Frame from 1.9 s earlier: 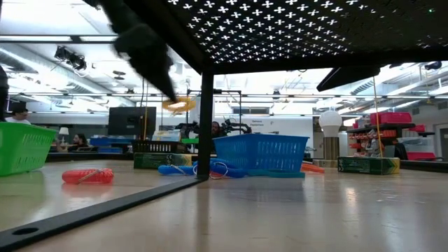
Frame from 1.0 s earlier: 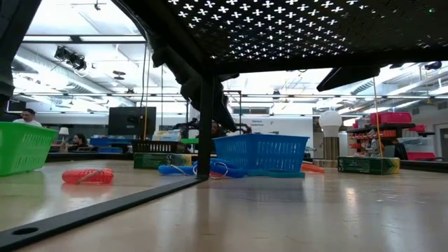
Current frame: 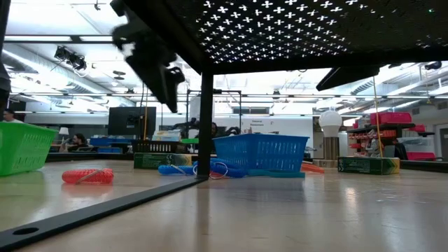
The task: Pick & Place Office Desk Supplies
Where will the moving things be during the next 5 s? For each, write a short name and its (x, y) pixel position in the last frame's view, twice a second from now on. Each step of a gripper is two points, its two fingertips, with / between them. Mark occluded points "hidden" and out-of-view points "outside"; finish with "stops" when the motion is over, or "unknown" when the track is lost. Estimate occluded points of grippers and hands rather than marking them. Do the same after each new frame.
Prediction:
red coil keychain: (87, 176) (87, 176) (87, 176) (87, 176) (87, 176) (99, 175) (111, 169) (170, 121) (222, 89) (239, 117) (237, 133)
robot's left gripper: (173, 111)/(161, 102) (164, 100)/(150, 87) (124, 132)/(105, 117) (126, 160)/(101, 152) (121, 177)/(93, 173) (111, 179)/(104, 178) (117, 162)/(116, 162) (160, 119)/(159, 119) (219, 81)/(219, 81) (237, 118)/(237, 117) (239, 126)/(238, 124)
robot's right gripper: (325, 86)/(319, 87) (324, 84)/(318, 86) (322, 84)/(317, 86) (321, 83)/(317, 86) (322, 84)/(317, 86) (321, 85)/(317, 87) (321, 85)/(317, 86) (320, 83)/(316, 84) (318, 79)/(313, 81) (313, 74)/(309, 75) (311, 78)/(309, 80)

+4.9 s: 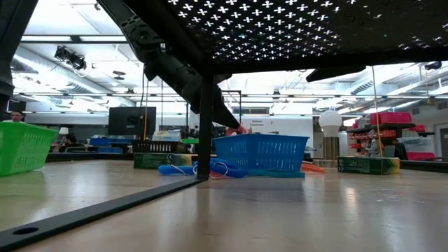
pink lanyard: (311, 167) (311, 167) (311, 167) (311, 167) (311, 167) (312, 167) (312, 161) (310, 146) (274, 100) (247, 68) hidden
robot's left gripper: (239, 127)/(238, 126) (242, 110)/(240, 104) (230, 93)/(229, 89) (216, 95)/(215, 91) (208, 88)/(208, 84) (207, 88)/(207, 85) (207, 88)/(207, 85) (209, 87)/(208, 82) (221, 66)/(217, 56) (240, 58)/(239, 45) (242, 69)/(247, 58)
robot's right gripper: (311, 77)/(308, 79) (313, 91)/(309, 95) (311, 128)/(304, 129) (313, 147)/(305, 149) (313, 162)/(306, 162) (318, 167)/(313, 167) (315, 167)/(315, 167) (308, 142)/(308, 142) (269, 86)/(269, 86) (249, 57)/(249, 57) (245, 48)/(245, 48)

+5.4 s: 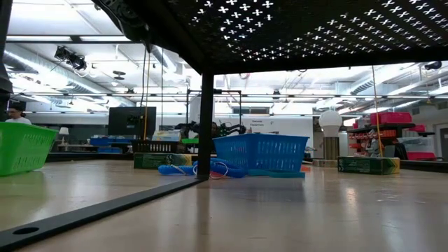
pink lanyard: hidden hidden (132, 76) (8, 99) hidden hidden hidden hidden hidden hidden hidden
robot's left gripper: (245, 64)/(246, 64) (224, 66)/(224, 66) (135, 83)/(135, 83) (21, 113)/(21, 113) outside outside (75, 117)/(60, 102) (180, 102)/(181, 94) (197, 137)/(195, 140) (209, 152)/(205, 156) (209, 159)/(206, 162)
robot's right gripper: (244, 46)/(244, 46) (242, 42)/(244, 45) (261, 39)/(257, 45) (265, 40)/(261, 47) (265, 40)/(261, 48) (267, 42)/(262, 50) (267, 42)/(262, 50) (266, 46)/(262, 52) (269, 61)/(266, 64) (273, 67)/(269, 69) (274, 68)/(269, 70)

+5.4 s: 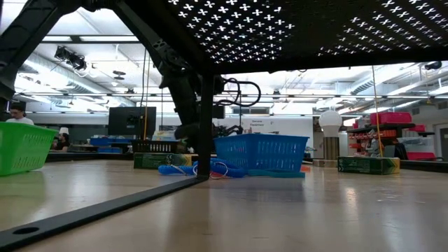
teal lanyard: hidden hidden hidden hidden hidden (222, 103) (183, 79) (97, 86) (26, 104) (9, 116) hidden
green plastic basket: (24, 148) (24, 148) (24, 148) (24, 148) (24, 148) (24, 148) (24, 148) (24, 148) (24, 148) (24, 148) (37, 148)
robot's left gripper: (209, 159)/(208, 160) (209, 158)/(208, 159) (206, 162)/(203, 165) (206, 164)/(206, 164) (211, 148)/(211, 148) (235, 92)/(235, 92) (190, 67)/(190, 67) (99, 86)/(99, 86) outside outside (50, 132)/(30, 118)
robot's right gripper: (274, 68)/(269, 70) (275, 69)/(270, 71) (275, 68)/(270, 71) (275, 68)/(270, 71) (275, 68)/(270, 70) (275, 62)/(268, 66) (274, 57)/(266, 62) stops

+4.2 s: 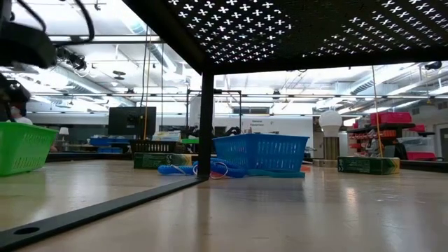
green plastic basket: (24, 148) (24, 148) (46, 148) (50, 148) stops
robot's left gripper: outside outside (121, 107)/(116, 96) (177, 104)/(182, 97) (197, 138)/(206, 137) (202, 151)/(214, 152) (197, 155)/(208, 155) (190, 164)/(200, 165) (193, 170)/(198, 171) (205, 154)/(206, 154) (201, 119)/(201, 119)

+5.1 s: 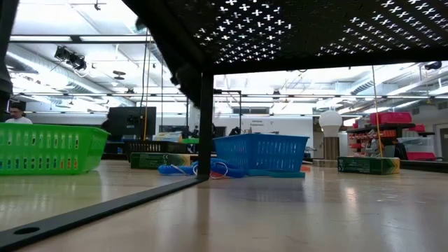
blue lanyard: hidden hidden (85, 75) (42, 98) (10, 115) hidden hidden hidden hidden hidden hidden
robot's left gripper: (206, 110)/(206, 110) (192, 57)/(192, 57) (114, 63)/(114, 62) (17, 101)/(16, 101) (13, 136)/outside (131, 97)/(130, 80) (174, 122)/(183, 113) (189, 131)/(198, 129) (191, 148)/(201, 149) (182, 163)/(191, 165) (182, 166)/(188, 167)

